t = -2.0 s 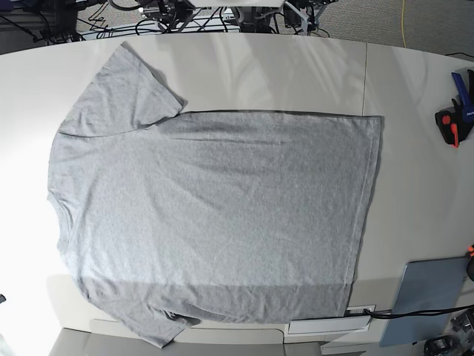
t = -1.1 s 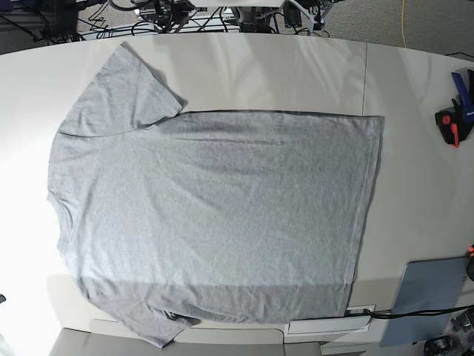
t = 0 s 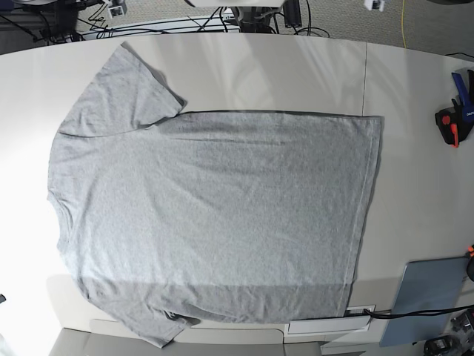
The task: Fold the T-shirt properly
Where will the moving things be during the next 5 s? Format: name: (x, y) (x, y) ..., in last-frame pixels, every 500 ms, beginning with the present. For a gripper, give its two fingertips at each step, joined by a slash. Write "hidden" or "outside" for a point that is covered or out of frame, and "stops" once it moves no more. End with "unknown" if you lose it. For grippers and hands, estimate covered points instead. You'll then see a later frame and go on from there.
robot's left gripper: outside (387, 21)/(373, 13) (383, 77)/(371, 61) (367, 113)/(358, 95) (368, 133)/(358, 112) (365, 137)/(356, 117) (363, 148)/(356, 129) (357, 130)/(356, 128) stops
robot's right gripper: outside (112, 3)/(108, 7) (90, 63)/(85, 67) (80, 87)/(76, 91) (81, 87)/(77, 92) (81, 87)/(77, 91) (80, 87)/(76, 91) (101, 76)/(88, 93) (70, 78)/(63, 95) (95, 84)/(90, 101) (107, 86)/(102, 104)

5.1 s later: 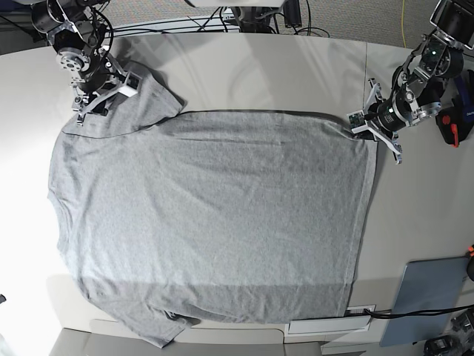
grey T-shirt: (204, 208) (205, 209) (205, 209) (211, 177) (212, 157) (212, 156) (212, 173) (212, 182) (212, 184) (212, 189) (212, 190)
robot's left gripper: (357, 129)/(356, 128) (357, 129)/(356, 128) (356, 129)/(356, 127) (377, 88)/(376, 86) (373, 57)/(373, 56) (376, 54)/(375, 53) (387, 98)/(386, 97) (375, 126)/(374, 125) (370, 139)/(368, 138) (371, 158)/(370, 157) (372, 160)/(370, 158)
robot's right gripper: (107, 87)/(102, 104) (106, 99)/(100, 116) (103, 103)/(102, 105) (95, 64)/(95, 66) (97, 38)/(96, 40) (95, 42)/(95, 44) (83, 96)/(82, 98) (83, 124)/(82, 125) (103, 138)/(102, 140) (94, 148)/(93, 150) (98, 153)/(96, 154)

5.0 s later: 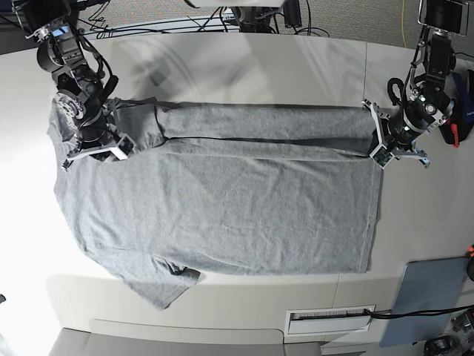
grey T-shirt: (212, 190) (212, 190) (212, 190) (212, 190) (211, 183) (209, 160) (207, 140) (208, 134) stops
robot's left gripper: (372, 160)/(370, 158) (380, 166)/(369, 156) (368, 164)/(367, 164) (352, 156)/(351, 156) (350, 138)/(350, 137) (347, 103)/(346, 103) (344, 70)/(343, 69) (346, 67)/(345, 67) (366, 121)/(353, 115) (382, 195)/(366, 192) (390, 209)/(376, 210)
robot's right gripper: (98, 153)/(96, 154) (93, 153)/(84, 163) (79, 151)/(79, 151) (86, 124)/(85, 124) (88, 113)/(88, 113) (79, 72)/(78, 72) (73, 54)/(73, 54) (65, 60)/(65, 60) (54, 118)/(43, 122) (66, 186)/(47, 187) (76, 196)/(59, 196)

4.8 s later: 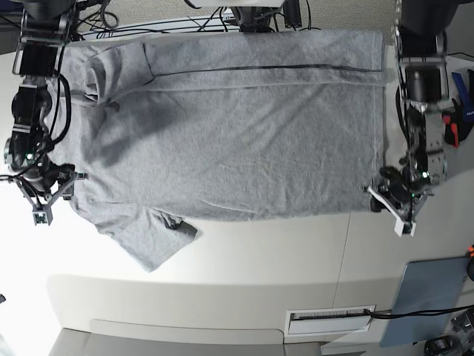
robot's left gripper: (388, 213)/(374, 212) (384, 205)/(370, 206) (362, 207)/(360, 207) stops
robot's right gripper: (72, 189)/(55, 189) (84, 194)/(67, 195) (86, 195)/(69, 197) (98, 226)/(81, 228) (106, 216)/(91, 221) (98, 218)/(82, 223) (98, 210)/(83, 215) (96, 209)/(94, 210) (92, 211)/(74, 212) (87, 202)/(70, 201) (82, 198)/(81, 198)

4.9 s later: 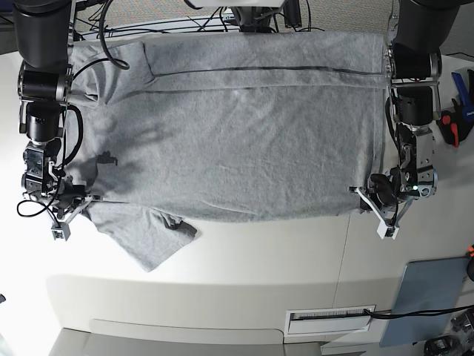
grey T-shirt: (210, 132) (209, 138) (208, 132) (206, 115) (206, 102) (206, 95) stops
robot's left gripper: (365, 206)/(364, 206) (363, 218)/(362, 218) (367, 215)/(365, 215) (382, 176)/(380, 176) (378, 140)/(376, 140) (381, 127)/(379, 127) (386, 127)/(376, 124) stops
robot's right gripper: (86, 197)/(82, 197) (64, 199)/(62, 199) (47, 200)/(46, 200) (37, 167)/(35, 167) (26, 137)/(24, 137) (39, 109)/(38, 109) (45, 93)/(34, 96) (51, 148)/(39, 150) (85, 153)/(75, 154) (99, 154)/(98, 154) (102, 163)/(101, 163)

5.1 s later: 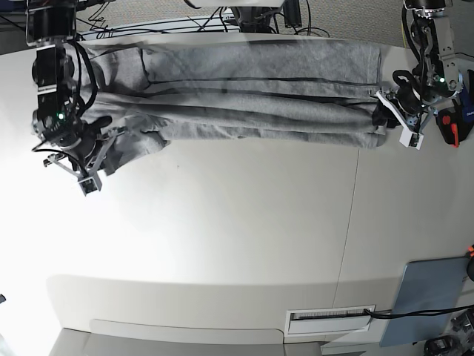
robot's left gripper: (385, 129)/(375, 126) (385, 128)/(375, 126) (385, 129)/(375, 126) (385, 129)/(375, 126) (388, 129)/(378, 127) (389, 128)/(379, 126) (389, 128)/(379, 126) (389, 128)/(379, 126) (389, 128)/(379, 126) (386, 128)/(376, 125) (395, 132)/(382, 130)
robot's right gripper: (104, 159)/(104, 159) (129, 93)/(129, 94) (123, 96)/(114, 102) (133, 101)/(121, 117) (137, 104)/(127, 120) (134, 108)/(130, 114) (140, 104)/(140, 106) (143, 75)/(142, 76) (152, 65)/(150, 69) (155, 81)/(151, 89) (123, 115)/(117, 122)

